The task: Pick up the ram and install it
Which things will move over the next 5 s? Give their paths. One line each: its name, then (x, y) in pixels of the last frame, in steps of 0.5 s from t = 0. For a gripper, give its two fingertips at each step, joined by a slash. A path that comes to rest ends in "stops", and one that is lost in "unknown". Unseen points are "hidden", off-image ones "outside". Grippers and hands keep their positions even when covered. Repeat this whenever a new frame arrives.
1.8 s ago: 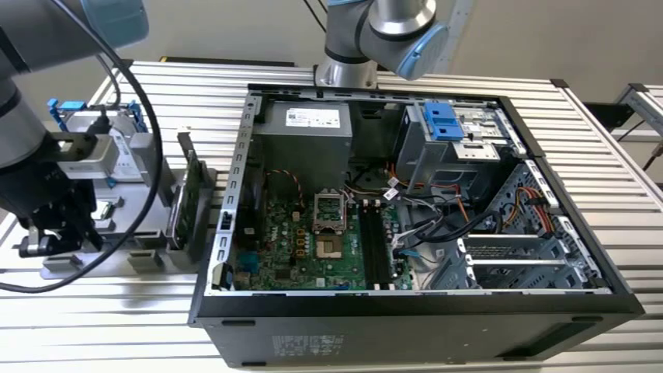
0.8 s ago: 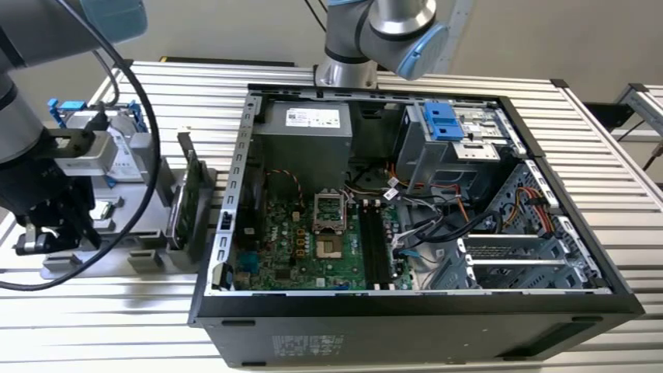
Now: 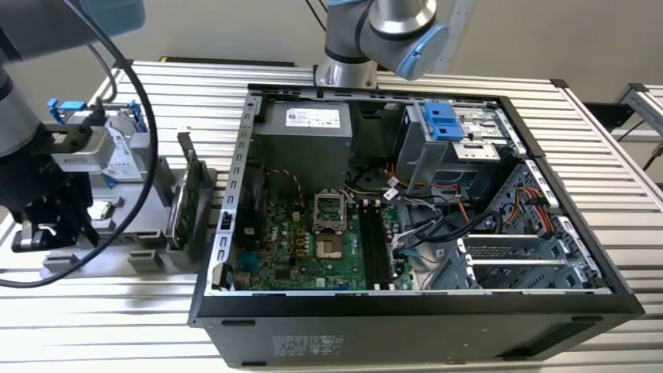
RAM stick: (92, 242) (91, 241) (89, 239) (88, 237) (86, 235) (84, 233) (82, 231) (80, 229) (77, 228) stops
gripper: (92, 245)/(92, 245) (91, 244)/(91, 244) (89, 242)/(89, 242) (88, 241)/(88, 241) (87, 239)/(87, 239) (86, 238)/(86, 238) (84, 236)/(84, 236) (83, 235)/(83, 235) (82, 234)/(82, 234) stops

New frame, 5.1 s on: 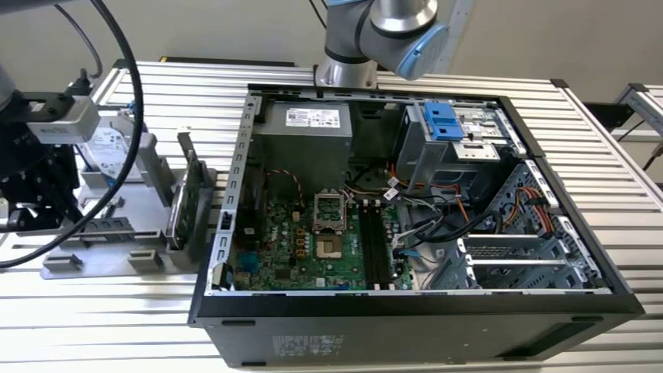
RAM stick: (74, 224) (72, 222) (70, 221) (69, 219) (67, 218) (66, 216) (65, 215) (64, 213) stops
gripper: (79, 230)/(79, 230) (78, 229)/(78, 229) (76, 227)/(76, 227) (75, 226)/(75, 226) (74, 225)/(74, 225) (72, 223)/(72, 223) (71, 221)/(71, 221) (70, 220)/(70, 220) stops

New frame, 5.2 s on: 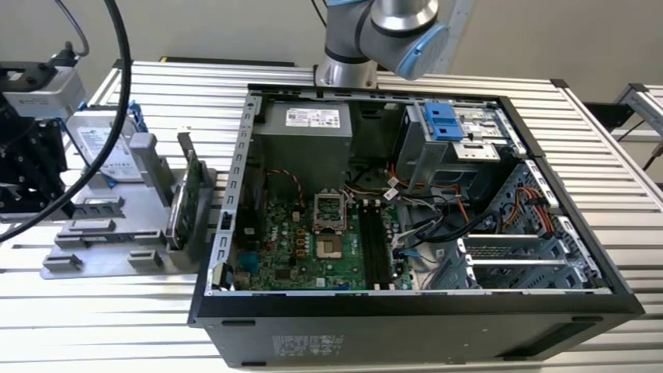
RAM stick: (61, 209) (60, 209) (60, 208) (58, 207) (57, 206) (56, 205) (54, 203) (53, 201) (52, 199) stops
gripper: (67, 217)/(67, 217) (66, 216)/(66, 216) (65, 215)/(65, 215) (63, 213)/(63, 213) (62, 212)/(62, 212) (61, 211)/(61, 211) (60, 209)/(60, 209) (58, 207)/(58, 207) (56, 205)/(56, 205) stops

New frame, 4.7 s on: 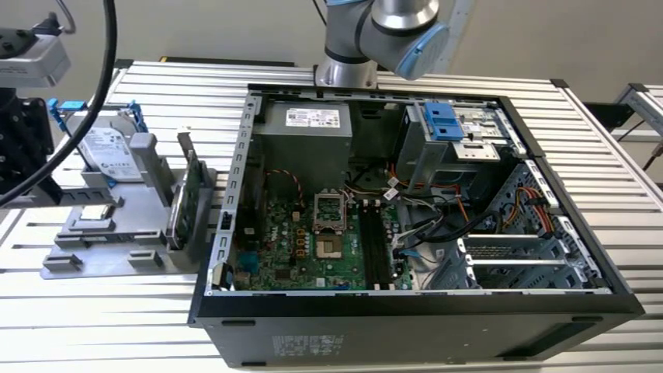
RAM stick: (50, 196) (48, 194) (47, 193) (46, 191) (45, 190) (43, 188) (43, 187) (42, 185) (41, 184) (39, 182) (37, 180)
gripper: (54, 203)/(54, 203) (53, 201)/(53, 201) (51, 199)/(51, 199) (49, 197)/(49, 197) (48, 195)/(48, 195) (47, 194)/(47, 194) (45, 193)/(45, 193) (44, 191)/(44, 191) (43, 190)/(43, 190) stops

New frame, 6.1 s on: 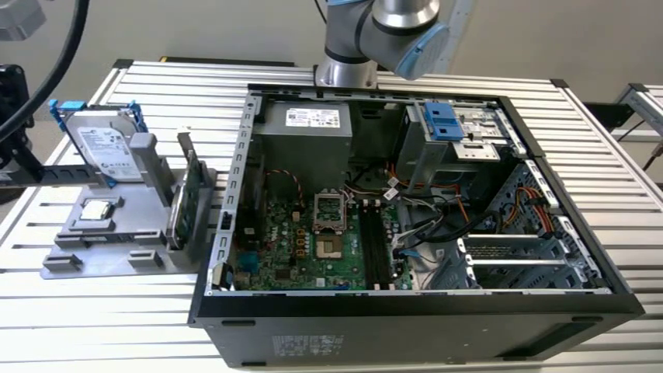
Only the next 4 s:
RAM stick: (33, 175) (31, 173) (28, 170) (26, 168) (23, 166) (22, 164) (21, 163) stops
gripper: (35, 181)/(35, 181) (33, 179)/(33, 179) (31, 177)/(31, 177) (29, 174)/(29, 174) (27, 172)/(27, 172) (25, 170)/(25, 170) stops

